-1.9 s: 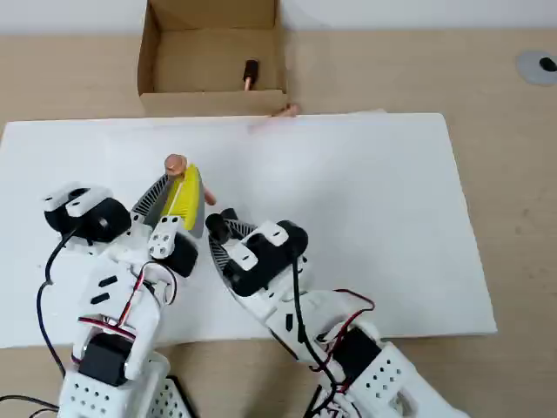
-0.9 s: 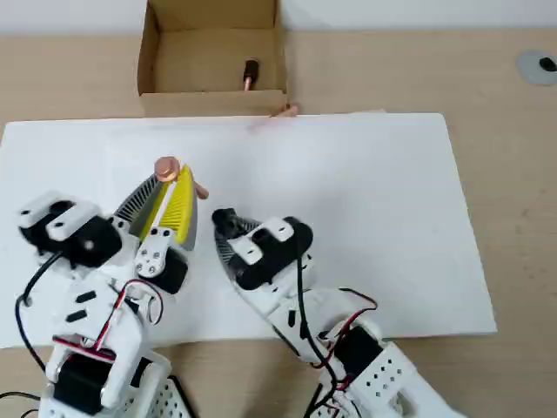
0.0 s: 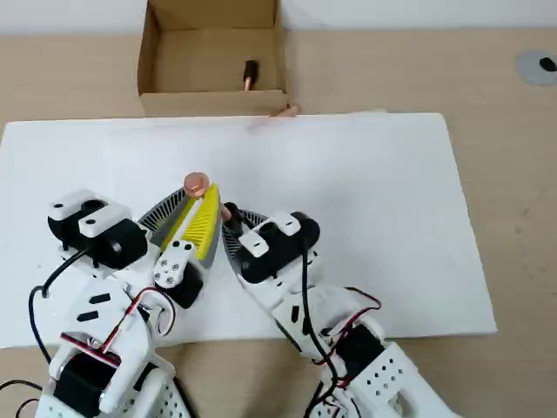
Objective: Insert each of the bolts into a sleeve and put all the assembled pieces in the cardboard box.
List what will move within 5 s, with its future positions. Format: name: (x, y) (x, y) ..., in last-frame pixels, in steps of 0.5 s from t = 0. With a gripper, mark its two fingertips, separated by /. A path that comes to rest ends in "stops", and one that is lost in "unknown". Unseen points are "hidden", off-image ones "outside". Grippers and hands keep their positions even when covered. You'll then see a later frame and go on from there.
copper bolt: (211, 199) (224, 206) (222, 196) (224, 195) (227, 205) (230, 215) (247, 204) hidden hidden hidden (240, 83)
black sleeve: (232, 219) (234, 219) (234, 219) (234, 219) hidden hidden (255, 209) hidden hidden hidden (231, 84)
left gripper: (191, 185)/(214, 184) (208, 192)/(229, 192) (208, 181)/(229, 181) (211, 183)/(230, 181) (217, 195)/(234, 197) (223, 212)/(239, 215) (168, 197)/(202, 197) (124, 204)/(157, 194) (114, 213)/(143, 199) (119, 215)/(149, 202) (134, 229)/(163, 219)
right gripper: (223, 225)/(239, 211) (225, 226)/(240, 211) (225, 226)/(240, 212) (225, 226)/(240, 212) (226, 226)/(241, 212) (226, 226)/(241, 212) (241, 216)/(257, 202) (248, 150)/(265, 140) (242, 79)/(259, 73) (234, 63)/(251, 58) (238, 71)/(265, 64)

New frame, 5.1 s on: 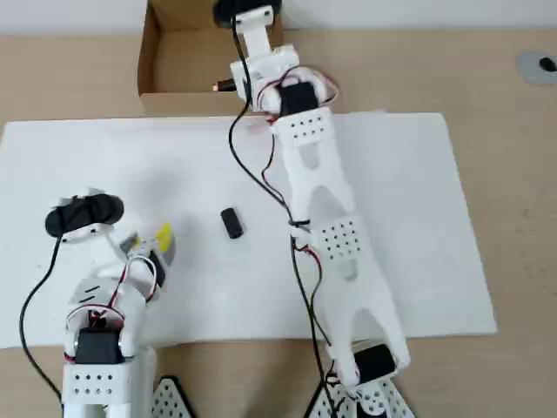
black sleeve: (231, 223) (231, 223) (231, 223) (231, 223) (231, 223) (228, 226) (221, 230) (219, 232) (222, 230) (228, 230) (234, 231)
left gripper: (138, 233)/(167, 223) (158, 218)/(187, 210) (183, 207)/(213, 193) (196, 205)/(227, 185) (213, 231)/(247, 211) (203, 230)/(235, 212) (201, 236)/(232, 220) (201, 236)/(232, 222) (201, 224)/(232, 213) (196, 206)/(227, 195) (192, 187)/(222, 177)
right gripper: (239, 71)/(268, 64) (335, 77)/(366, 75) (353, 114)/(385, 115) (354, 123)/(385, 124) (353, 123)/(385, 124) (353, 123)/(385, 124) (359, 125)/(390, 126) (366, 127)/(398, 131) (366, 129)/(397, 132) (365, 134)/(396, 137) (364, 138)/(395, 141)

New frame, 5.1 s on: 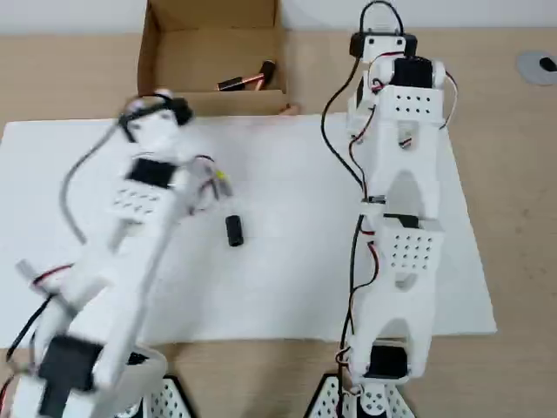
left gripper: (191, 184)/(221, 173) (102, 220)/(130, 206) (66, 247)/(93, 231) (65, 266)/(90, 250) (70, 267)/(95, 253) (71, 266)/(97, 253) (73, 272)/(98, 259) (75, 278)/(99, 268) (77, 282)/(100, 273) stops
right gripper: (364, 139)/(395, 142) (335, 157)/(369, 156) (291, 169)/(328, 166) (239, 178)/(276, 174) (282, 165)/(318, 165) (336, 158)/(373, 164) (356, 167)/(396, 179) (368, 180)/(412, 196) (377, 176)/(421, 194) (349, 172)/(387, 172) (279, 176)/(315, 167)

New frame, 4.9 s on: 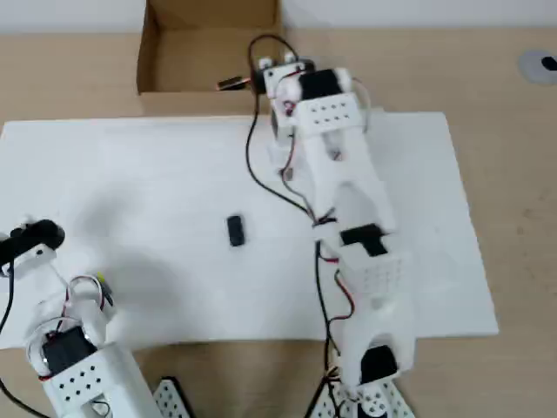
right gripper: (284, 174)/(320, 166) (259, 181)/(295, 169) (249, 184)/(285, 171) (271, 169)/(307, 160) (328, 151)/(364, 142) (385, 157)/(426, 153) (408, 158)/(452, 157) (388, 155)/(431, 152) (297, 158)/(337, 145) (262, 169)/(304, 153) (212, 204)/(255, 187)

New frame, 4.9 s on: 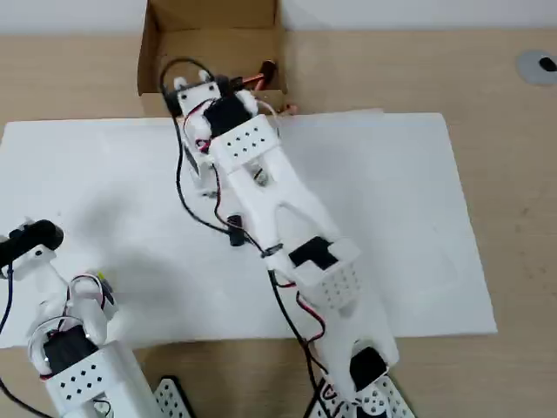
left gripper: (77, 282)/(100, 273) (77, 283)/(100, 273) (77, 282)/(100, 273) (77, 282)/(100, 273) (77, 282)/(100, 273) (69, 272)/(94, 264) (50, 246)/(80, 242) (138, 182)/(167, 185) (198, 152)/(228, 161) (225, 114)/(252, 125) (239, 106)/(263, 119)
right gripper: (211, 195)/(256, 179) (214, 241)/(253, 222) (209, 246)/(246, 226) (213, 242)/(239, 227) (216, 238)/(235, 227) (227, 202)/(246, 194) (254, 120)/(273, 117) (292, 106)/(311, 104) stops

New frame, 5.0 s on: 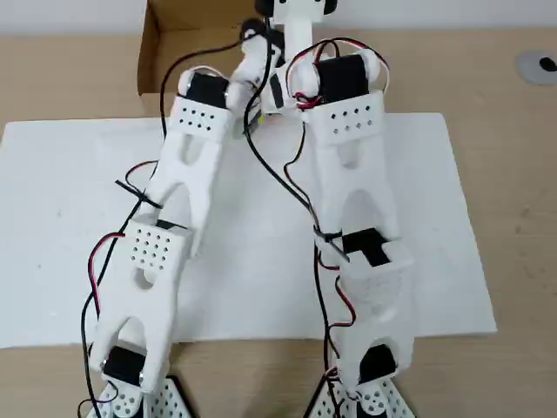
thin white paper sheet: (245, 228) (245, 228) (245, 228) (241, 230) (224, 232) (213, 232) (213, 232) (213, 232) (212, 235) (205, 243) (201, 244)
left gripper: (239, 106)/(263, 119) (253, 115)/(274, 132) (260, 117)/(281, 133) (263, 129)/(283, 146) (246, 135)/(261, 150) (235, 138)/(249, 152) (237, 143)/(253, 158) (233, 134)/(251, 148) (234, 147)/(254, 160) (223, 149)/(248, 159) (228, 134)/(250, 146)
right gripper: (292, 104)/(312, 103) (294, 104)/(313, 103) (294, 97)/(313, 95) (294, 94)/(313, 92) (294, 94)/(313, 92) (294, 94)/(313, 92) (294, 94)/(313, 92) (294, 94)/(313, 92) (293, 94)/(312, 92) (294, 93)/(313, 92) (295, 90)/(314, 88)

